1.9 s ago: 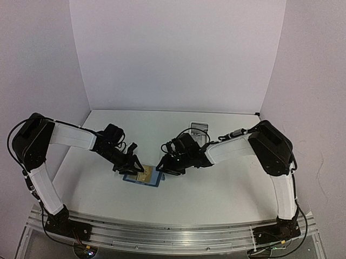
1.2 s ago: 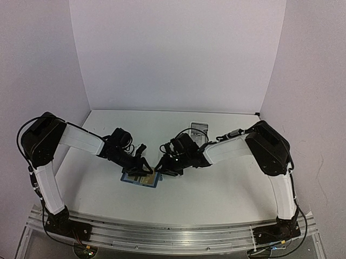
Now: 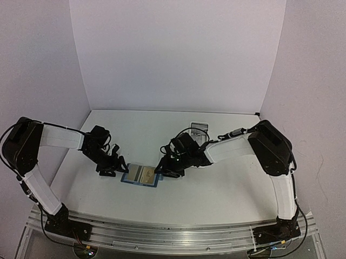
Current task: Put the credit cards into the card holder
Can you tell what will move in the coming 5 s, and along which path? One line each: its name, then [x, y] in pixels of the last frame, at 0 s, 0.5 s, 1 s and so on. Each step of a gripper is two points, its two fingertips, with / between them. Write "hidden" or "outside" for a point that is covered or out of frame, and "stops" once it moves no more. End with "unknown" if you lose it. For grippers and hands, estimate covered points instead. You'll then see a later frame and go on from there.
blue card holder: [141, 175] [140, 174] [142, 174] [143, 175] [143, 175] [143, 175] [141, 174] [140, 175] [139, 176] [140, 176] [137, 143]
robot's left gripper: [115, 175]/[127, 172] [124, 176]/[132, 171] [140, 168]/[146, 164] [143, 172]/[149, 170] [141, 175]/[146, 174] [141, 175]/[145, 174] [140, 171]/[146, 171] [127, 152]/[137, 150] [130, 177]/[138, 174] [137, 176]/[138, 176] [135, 149]/[135, 149]
robot's right gripper: [155, 172]/[162, 175] [154, 174]/[157, 176] [152, 173]/[155, 175] [151, 172]/[155, 175] [152, 171]/[160, 174] [147, 167]/[153, 170] [151, 170]/[151, 170] [151, 173]/[151, 173] [150, 174]/[150, 174] [150, 174]/[150, 174] [148, 145]/[153, 149]

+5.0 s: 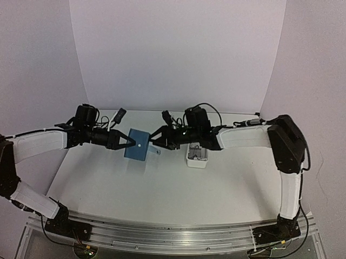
blue card holder: [137, 145] [132, 106] [131, 106] [131, 110] [136, 116] [141, 122] [143, 118] [142, 114] [141, 100] [141, 97] [141, 96]
robot's left gripper: [134, 144]/[135, 144] [126, 102]/[125, 103] [125, 101]/[124, 102] [124, 105]/[123, 106] [127, 113]/[126, 114] [137, 118]/[136, 120] [139, 116]/[139, 118] [135, 115]/[135, 117] [136, 97]/[135, 99] [136, 94]/[136, 95] [136, 91]/[134, 99]
robot's right gripper: [148, 139]/[153, 143] [159, 103]/[161, 99] [147, 120]/[148, 114] [149, 129]/[151, 120] [142, 137]/[143, 127] [137, 133]/[138, 126] [135, 136]/[138, 121] [178, 123]/[172, 108] [154, 139]/[157, 120] [145, 114]/[148, 108] [145, 112]/[146, 111]

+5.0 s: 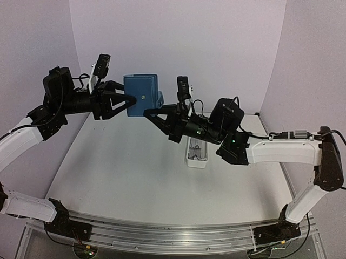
blue card holder: [142, 96] [139, 100] [133, 99] [131, 97] [132, 109] [133, 111] [133, 112] [133, 111] [133, 110] [136, 110] [138, 109]
robot's left gripper: [136, 91]/[134, 99] [130, 95]/[120, 106] [131, 94]/[124, 101] [130, 93]/[130, 94] [128, 105]/[127, 106] [130, 108]/[129, 109] [130, 108]/[129, 109] [130, 107]/[129, 108] [130, 106]/[129, 108] [133, 107]/[132, 108] [134, 107]/[133, 108]
robot's right gripper: [145, 112]/[146, 111] [147, 118]/[147, 117] [140, 116]/[140, 115] [137, 117]/[136, 109] [166, 109]/[166, 98] [153, 119]/[152, 111] [156, 119]/[154, 109] [156, 115]/[154, 103] [143, 123]/[141, 111] [137, 121]/[137, 110] [145, 121]/[144, 107]

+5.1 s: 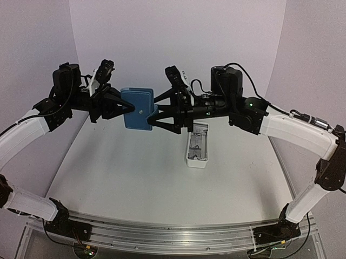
blue card holder: [138, 108] [135, 87] [136, 85] [135, 86] [136, 87] [136, 89] [136, 95] [137, 100] [137, 104] [138, 106] [143, 120]
robot's left gripper: [135, 105]/[134, 106] [130, 83]/[131, 84] [131, 82]/[132, 83] [132, 86]/[132, 87] [132, 86]/[133, 87] [132, 88]/[132, 89] [133, 95]/[134, 96] [134, 99]/[134, 100] [134, 102]/[135, 104] [136, 105]/[136, 106] [140, 112]/[141, 113]
robot's right gripper: [148, 120]/[148, 106] [149, 100]/[158, 93] [145, 102]/[154, 99] [149, 96]/[154, 95] [152, 95]/[153, 95] [149, 94]/[149, 94] [140, 102]/[140, 102] [140, 105]/[140, 105] [140, 109]/[140, 109] [142, 114]/[142, 114] [147, 119]/[151, 115]

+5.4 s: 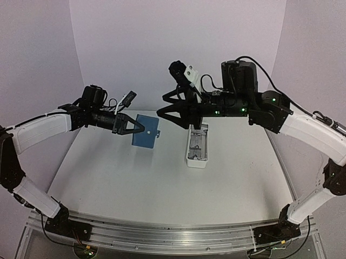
blue card holder: [146, 132] [149, 157] [148, 191] [149, 194] stops
robot's left gripper: [143, 129]/[144, 129] [149, 152]/[148, 152] [147, 189]/[147, 189] [150, 181]/[152, 184] [134, 176]/[133, 184] [134, 197]/[124, 214] [144, 191]/[135, 205] [144, 196]/[135, 208] stops
robot's right gripper: [158, 112]/[164, 100] [162, 156]/[159, 142] [163, 192]/[159, 182] [158, 200]/[155, 192] [153, 195]/[152, 190] [154, 200]/[152, 196] [154, 200]/[154, 199] [151, 195]/[151, 195] [150, 195]/[150, 193] [150, 194]/[150, 192] [149, 191]/[149, 191]

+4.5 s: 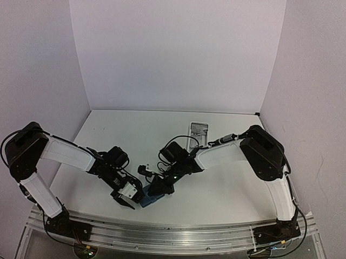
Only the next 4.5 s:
robot's left gripper: [144, 196]/[135, 208] [144, 195]/[133, 208] [147, 192]/[136, 206] [147, 194]/[138, 204] [146, 193]/[139, 202] [146, 192]/[138, 201] [146, 194]/[138, 201] [146, 195]/[138, 202] [147, 196]/[139, 203] [150, 197]/[143, 204]

